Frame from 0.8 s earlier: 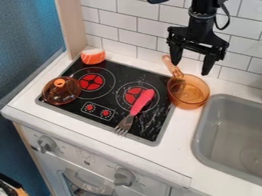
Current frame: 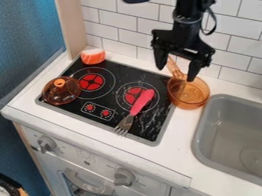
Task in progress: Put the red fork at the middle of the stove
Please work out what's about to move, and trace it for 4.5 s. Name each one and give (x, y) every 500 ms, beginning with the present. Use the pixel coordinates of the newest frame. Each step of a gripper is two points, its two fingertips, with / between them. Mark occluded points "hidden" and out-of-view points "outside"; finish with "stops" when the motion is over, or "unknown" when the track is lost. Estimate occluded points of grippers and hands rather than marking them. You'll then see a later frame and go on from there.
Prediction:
red-handled fork: (136, 111) (136, 111) (135, 111) (134, 112) (133, 112) (129, 97) (121, 79) (121, 86) (121, 93) (121, 98)
black robot gripper: (160, 69)/(190, 81) (137, 82)/(167, 93) (130, 96)/(156, 107) (132, 103)/(148, 110) (133, 104)/(147, 109) (123, 88)/(139, 90) (107, 77)/(123, 72) (106, 85)/(120, 79) (105, 93)/(116, 85) (104, 99)/(114, 90)

